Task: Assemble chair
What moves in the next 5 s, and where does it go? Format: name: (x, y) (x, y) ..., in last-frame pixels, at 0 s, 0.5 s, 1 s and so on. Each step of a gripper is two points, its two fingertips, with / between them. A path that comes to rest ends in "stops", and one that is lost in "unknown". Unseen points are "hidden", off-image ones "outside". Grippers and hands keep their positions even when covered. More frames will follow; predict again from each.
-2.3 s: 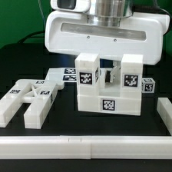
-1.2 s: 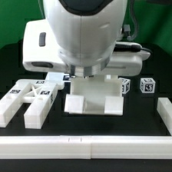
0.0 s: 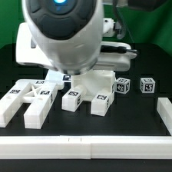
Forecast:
white chair back: (30, 98) (30, 98) (30, 98) (30, 98) (30, 98) (30, 98) (30, 98) (30, 98) (30, 98) (31, 98) (28, 94)
gripper: (61, 65)/(92, 67) (54, 62)/(85, 64) (52, 71)/(85, 71) (29, 79)/(63, 77) (14, 85)/(49, 86) (11, 90)/(45, 91) (17, 99)/(50, 101) (16, 101)/(48, 103) (21, 109)/(52, 112) (31, 113)/(50, 114) (29, 112)/(43, 113)

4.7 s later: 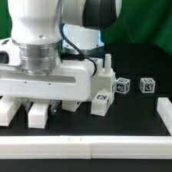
white chair back: (31, 98) (26, 91) (26, 77) (29, 56) (37, 46) (46, 42) (68, 40) (81, 41) (82, 44) (84, 45) (87, 45)
gripper: (33, 113)/(47, 114) (27, 110)/(41, 111) (28, 78)/(43, 78) (34, 64)/(49, 64) (40, 58)/(54, 58) (50, 51)/(63, 51) (68, 49)/(81, 50) (86, 49)/(99, 50) (86, 53)/(99, 53) (90, 55)/(104, 56) (90, 56)/(104, 56)

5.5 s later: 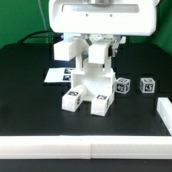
white chair seat with legs: (90, 87) (90, 87) (90, 87) (91, 87) (91, 87) (91, 87) (92, 86) (91, 86) (87, 87) (82, 91) (81, 90)
white chair back: (90, 46) (91, 47) (91, 47) (94, 47) (93, 46) (94, 46) (95, 48) (94, 52) (89, 61) (84, 66) (85, 67)
gripper: (95, 55)/(109, 55) (96, 55)/(110, 56) (95, 56)/(109, 57) (98, 55)/(112, 56) (97, 56)/(111, 56) (98, 55)/(112, 56) (100, 56)/(113, 57) (100, 61)/(113, 62) (96, 71)/(109, 72) (91, 77)/(104, 78) (90, 78)/(105, 79)

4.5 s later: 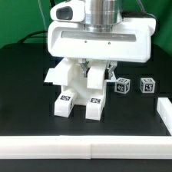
white chair seat with legs: (82, 91) (81, 90) (81, 87) (81, 85) (79, 87) (78, 89) (77, 89) (76, 90) stops
white chair back: (84, 66) (85, 67) (87, 67) (89, 67) (86, 67) (83, 67) (83, 66) stops
gripper: (91, 77)/(104, 78) (90, 78)/(105, 79) (82, 78)/(113, 80) (78, 76)/(109, 78) (71, 82)/(103, 85) (63, 87)/(94, 89) (57, 91)/(89, 93) (58, 88)/(89, 90) (57, 75)/(89, 77) (64, 55)/(94, 55) (65, 55)/(95, 55)

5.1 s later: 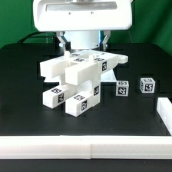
white chair seat with legs: (76, 90) (76, 90) (76, 89) (76, 89) (83, 80) (83, 80) (78, 83) (77, 84) (69, 97) (66, 101) (68, 101)
white chair back: (82, 64) (82, 64) (83, 64) (83, 64) (92, 62) (92, 62) (86, 64) (84, 65) (76, 74) (75, 78) (77, 78)
gripper: (69, 52)/(98, 52) (77, 46)/(104, 45) (84, 45)/(110, 43) (83, 51)/(107, 49) (75, 57)/(98, 55) (70, 60)/(94, 58) (57, 65)/(83, 63) (57, 66)/(82, 64) (46, 77)/(75, 74) (49, 78)/(79, 75) (49, 54)/(81, 50)

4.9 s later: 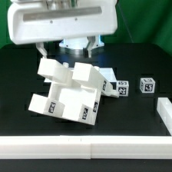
white chair seat with legs: (68, 101) (68, 101) (68, 102) (68, 103) (68, 103) (71, 103) (73, 102) (73, 102) (73, 102) (73, 102) (74, 101)
gripper: (51, 60)/(83, 56) (46, 52)/(79, 48) (41, 58)/(77, 54) (41, 59)/(77, 55) (31, 68)/(68, 65) (26, 82)/(64, 78) (29, 92)/(67, 88) (26, 88)/(65, 84) (34, 52)/(73, 48) (47, 67)/(85, 63) (42, 82)/(81, 79)

